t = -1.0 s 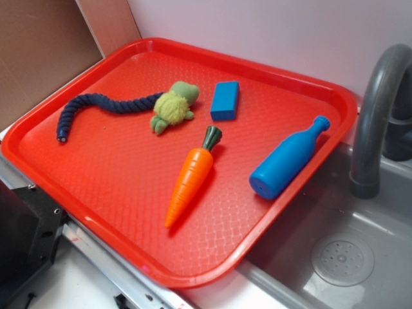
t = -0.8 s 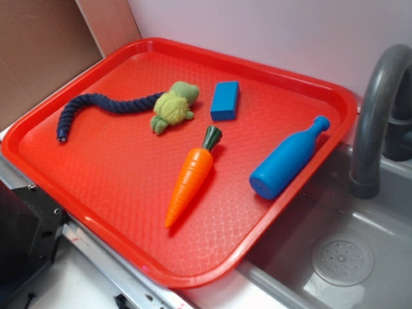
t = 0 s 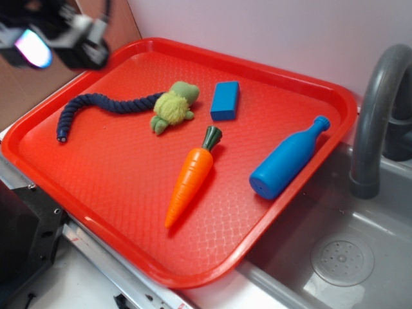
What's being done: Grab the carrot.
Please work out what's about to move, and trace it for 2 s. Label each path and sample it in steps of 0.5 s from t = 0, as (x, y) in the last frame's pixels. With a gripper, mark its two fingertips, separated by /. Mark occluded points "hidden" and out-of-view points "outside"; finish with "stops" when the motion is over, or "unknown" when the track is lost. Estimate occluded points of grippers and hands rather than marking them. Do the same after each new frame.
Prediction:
robot's right gripper: (53, 64)/(99, 64) (133, 119)/(179, 123) (171, 155)/(218, 167) (183, 173)/(227, 186) (178, 168)/(211, 180)

